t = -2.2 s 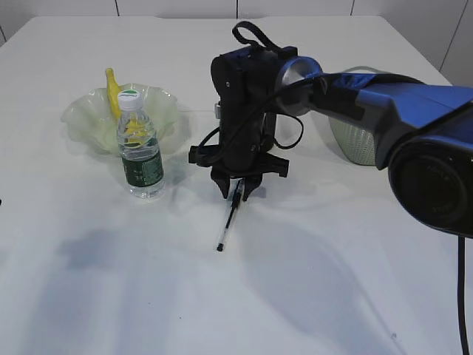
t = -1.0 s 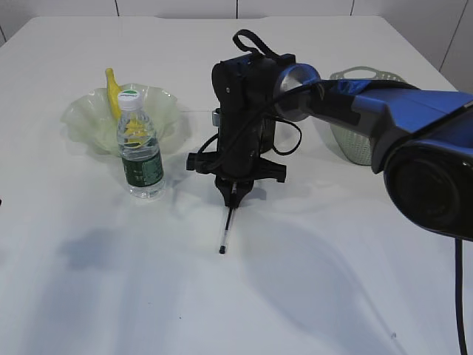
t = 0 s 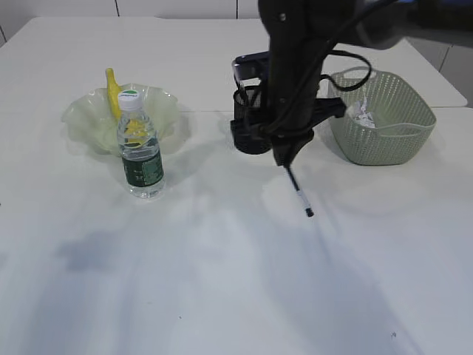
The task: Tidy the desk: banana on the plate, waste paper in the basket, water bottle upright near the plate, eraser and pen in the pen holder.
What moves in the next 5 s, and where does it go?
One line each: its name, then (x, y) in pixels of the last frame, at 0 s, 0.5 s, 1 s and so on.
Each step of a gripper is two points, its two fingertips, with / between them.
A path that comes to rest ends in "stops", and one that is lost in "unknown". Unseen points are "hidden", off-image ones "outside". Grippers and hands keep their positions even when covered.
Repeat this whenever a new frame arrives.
black and clear pen: (292, 177) (340, 142) (312, 90) (280, 47) (265, 56) (256, 60) (260, 70) (262, 73) (259, 95) (257, 109) (257, 109)
robot's right gripper: (279, 160)/(283, 159) (345, 130)/(349, 130) (304, 56)/(308, 56) (276, 26)/(279, 26) (263, 41)/(266, 41) (253, 44)/(256, 44) (257, 55)/(259, 54) (259, 60)/(262, 60) (253, 62)/(267, 58) (270, 69)/(284, 66) (304, 71)/(317, 67)

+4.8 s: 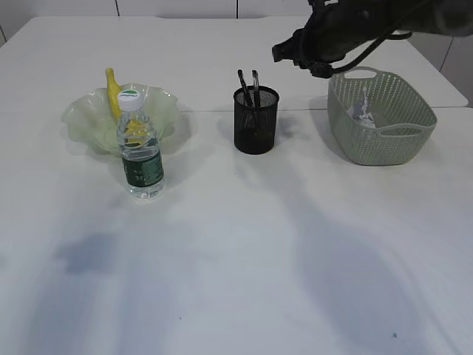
robot's right gripper: (294, 59)/(307, 56) (313, 113)/(326, 108) (400, 124)/(416, 122) outside outside outside stops

